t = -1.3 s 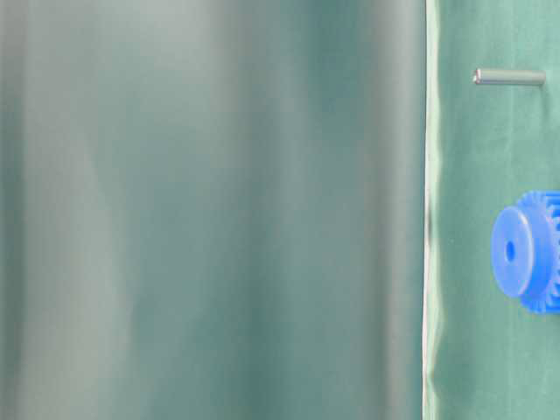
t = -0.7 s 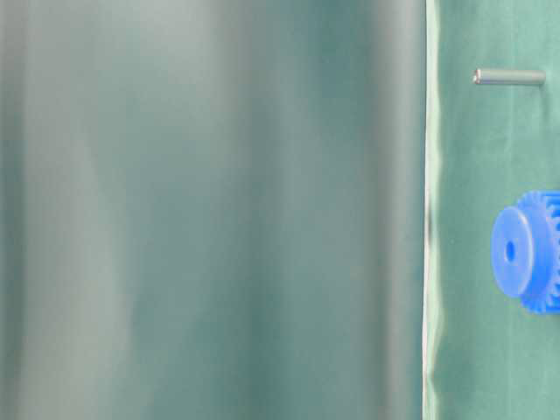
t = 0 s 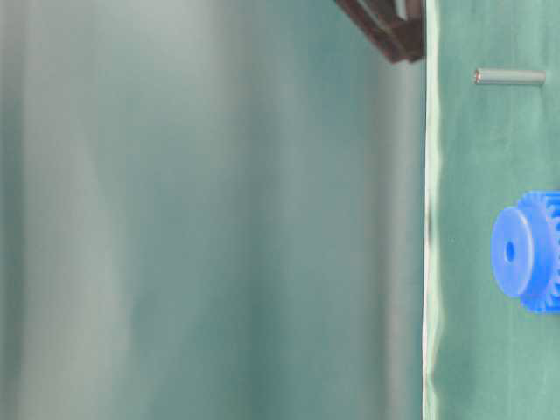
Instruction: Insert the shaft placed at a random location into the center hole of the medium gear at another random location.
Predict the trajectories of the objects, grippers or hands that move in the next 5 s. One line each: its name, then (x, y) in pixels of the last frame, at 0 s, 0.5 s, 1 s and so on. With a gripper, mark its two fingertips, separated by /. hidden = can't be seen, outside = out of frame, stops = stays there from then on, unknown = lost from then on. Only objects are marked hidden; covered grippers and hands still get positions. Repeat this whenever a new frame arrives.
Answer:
metal shaft: (509, 77) (509, 77) (508, 77) (468, 83) (427, 100) (417, 124) (418, 194) (422, 250) (457, 253) (494, 251) (519, 251)
black robot gripper: (415, 60)/(395, 60) (475, 81)/(449, 76) (488, 86)/(472, 83) (447, 91)/(439, 89) (404, 107)/(398, 105) (394, 132)/(388, 129) (393, 203)/(388, 199) (395, 259)/(391, 254) (431, 264)/(425, 259) (469, 262)/(463, 258) (495, 262)/(487, 258)

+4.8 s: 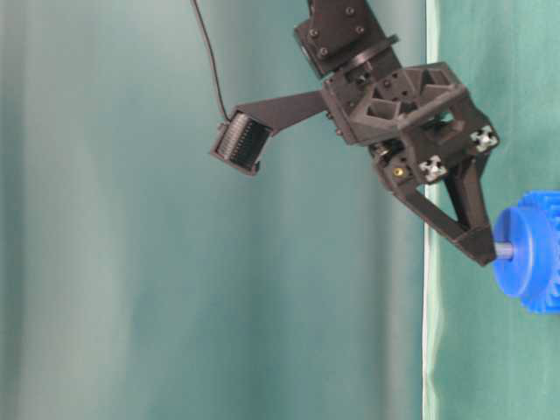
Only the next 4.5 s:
metal shaft: (513, 251) (527, 251) stops
black robot gripper: (487, 262)/(480, 258) (504, 262)/(496, 258) (515, 267)/(490, 253) (469, 271)/(444, 251) (409, 276)/(388, 250) (385, 247)/(366, 224) (344, 153)/(337, 138) (315, 72)/(319, 61) (309, 50)/(313, 34) (304, 32)/(308, 12)

